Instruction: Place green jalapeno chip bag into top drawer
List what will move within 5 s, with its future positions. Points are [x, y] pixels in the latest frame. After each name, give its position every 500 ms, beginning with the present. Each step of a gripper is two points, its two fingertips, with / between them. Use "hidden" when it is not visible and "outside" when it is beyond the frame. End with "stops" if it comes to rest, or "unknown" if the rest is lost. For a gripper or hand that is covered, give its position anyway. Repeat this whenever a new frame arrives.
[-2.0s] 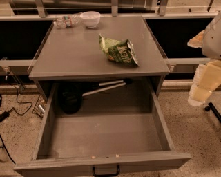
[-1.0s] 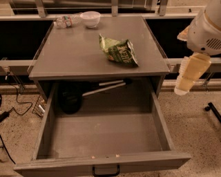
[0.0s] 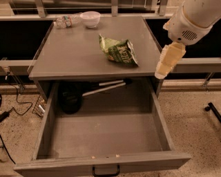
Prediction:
robot gripper: [159, 76]/[163, 27] [149, 73]/[158, 27] [144, 72]/[153, 27] [140, 72]/[151, 29] [137, 71]/[150, 30] [130, 71]/[143, 33] [123, 69]/[136, 33] [121, 68]/[133, 34] [119, 66]/[130, 37] [121, 58]/[127, 43] [122, 55]/[126, 47]

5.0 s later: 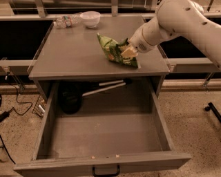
green jalapeno chip bag: [118, 52] [119, 49] [120, 43] [123, 47] [124, 50] [125, 53] [126, 58] [121, 69] [115, 80] [110, 90] [107, 96]
robot gripper: [122, 55]/[126, 47] [122, 52]/[126, 44] [124, 46]/[128, 38] [128, 49]/[132, 41] [130, 52]/[134, 43] [131, 55]/[135, 45] [132, 60]/[136, 50] [127, 71]/[131, 62] [121, 83]/[126, 74] [115, 95]/[120, 86] [113, 101]/[117, 93]

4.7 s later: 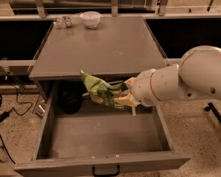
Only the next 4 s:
green jalapeno chip bag: [108, 94] [106, 97] [105, 101] [104, 106] [104, 113] [102, 120] [100, 124] stops
robot gripper: [114, 99]/[118, 91] [112, 103]/[117, 94] [111, 107]/[115, 98] [110, 112]/[114, 104] [109, 119]/[113, 110] [107, 125]/[111, 116] [106, 130]/[110, 121] [106, 130]/[109, 120] [106, 131]/[107, 119]

